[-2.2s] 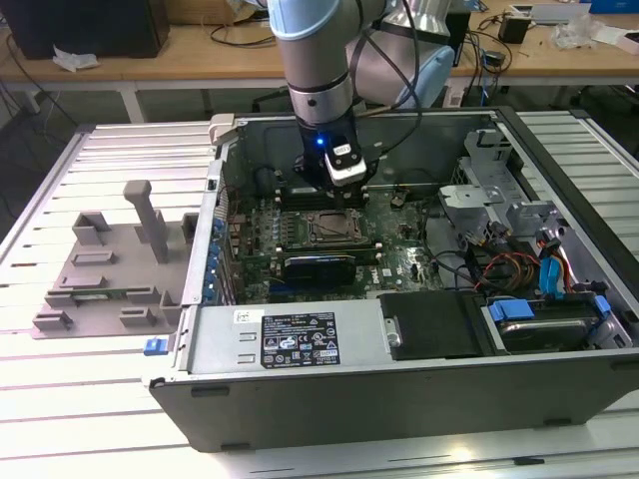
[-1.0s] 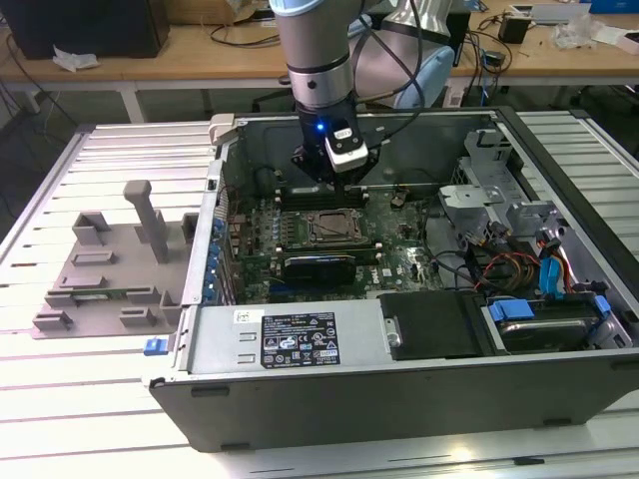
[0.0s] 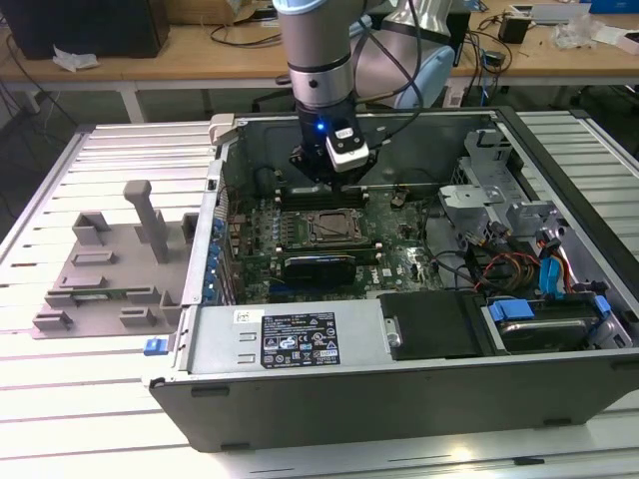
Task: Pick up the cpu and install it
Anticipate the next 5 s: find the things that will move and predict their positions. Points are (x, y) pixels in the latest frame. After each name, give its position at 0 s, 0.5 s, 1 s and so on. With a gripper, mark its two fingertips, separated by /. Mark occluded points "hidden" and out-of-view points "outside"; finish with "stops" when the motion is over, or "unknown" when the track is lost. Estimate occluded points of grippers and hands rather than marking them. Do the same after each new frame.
gripper: (339, 201)/(339, 201) (334, 204)/(333, 204) (327, 208)/(326, 208) (323, 212)/(322, 212) (318, 215)/(318, 215) (322, 215)/(322, 215) (332, 217)/(331, 217) stops

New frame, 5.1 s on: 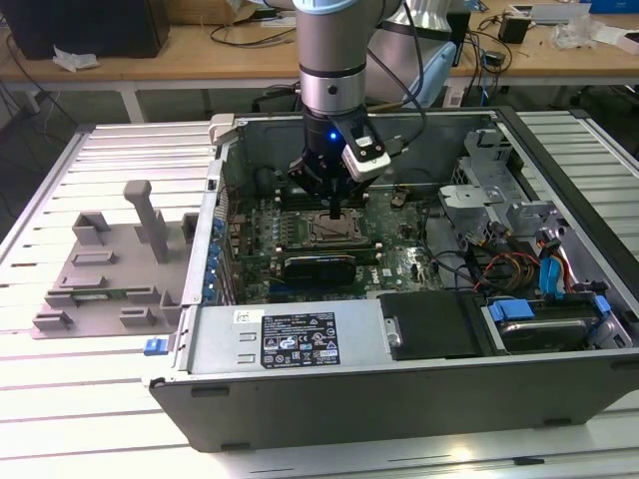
gripper: (336, 217)/(335, 217) (336, 217)/(335, 217) (336, 220)/(336, 220) (337, 225)/(336, 225) (337, 225)/(337, 225) (338, 228)/(337, 228) (338, 231)/(337, 231) (334, 233)/(334, 233) (332, 235)/(331, 235) (328, 237)/(328, 237) (326, 240)/(326, 240)

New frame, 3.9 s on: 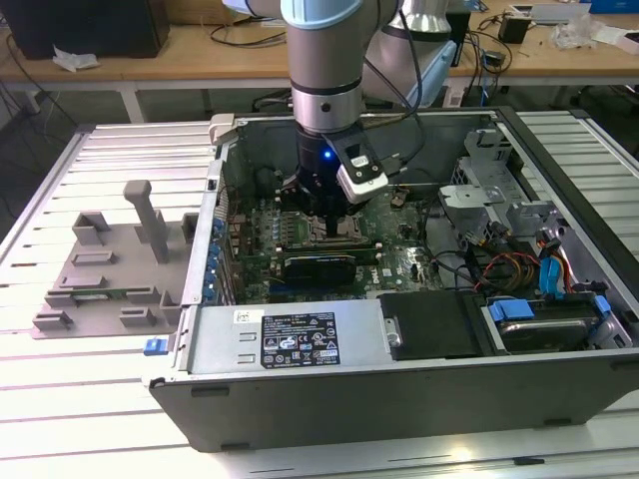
gripper: (332, 235)/(332, 235) (329, 237)/(329, 237) (327, 239)/(326, 239) (325, 241)/(325, 241) (323, 243)/(323, 243) (322, 244)/(322, 244) (322, 245)/(321, 245) (318, 245)/(317, 245) stops

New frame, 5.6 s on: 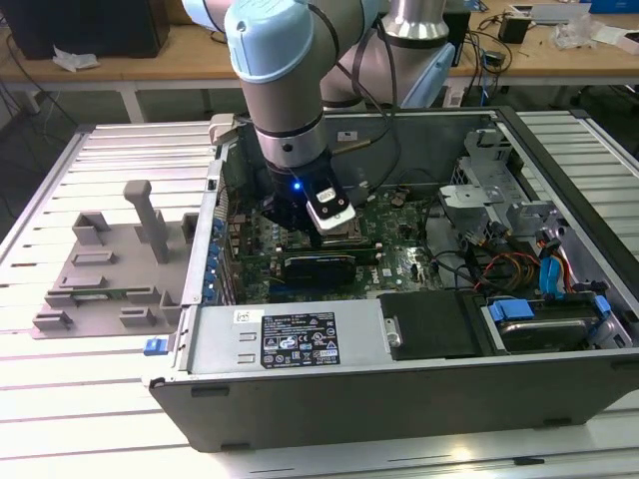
gripper: (318, 243)/(317, 243) (317, 242)/(317, 242) (313, 243)/(313, 243) (312, 242)/(311, 242) (310, 242)/(310, 242) (308, 242)/(308, 242) (305, 240)/(305, 240) (305, 238)/(304, 238) (305, 230)/(305, 230) stops

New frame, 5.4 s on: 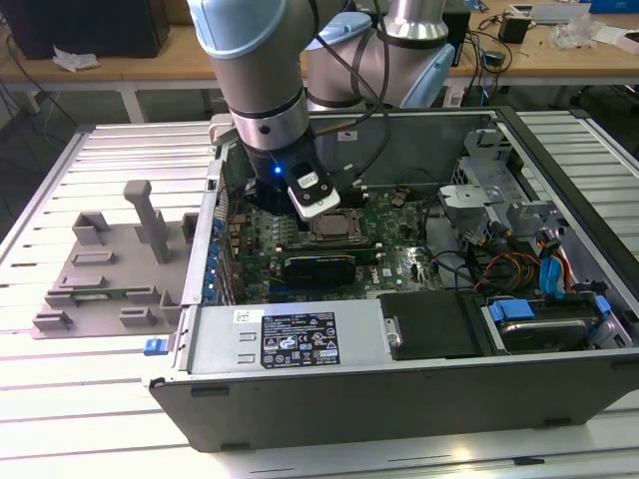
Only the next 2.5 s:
gripper: (307, 227)/(307, 227) (331, 227)/(331, 227) (334, 223)/(334, 223) (336, 218)/(335, 218) stops

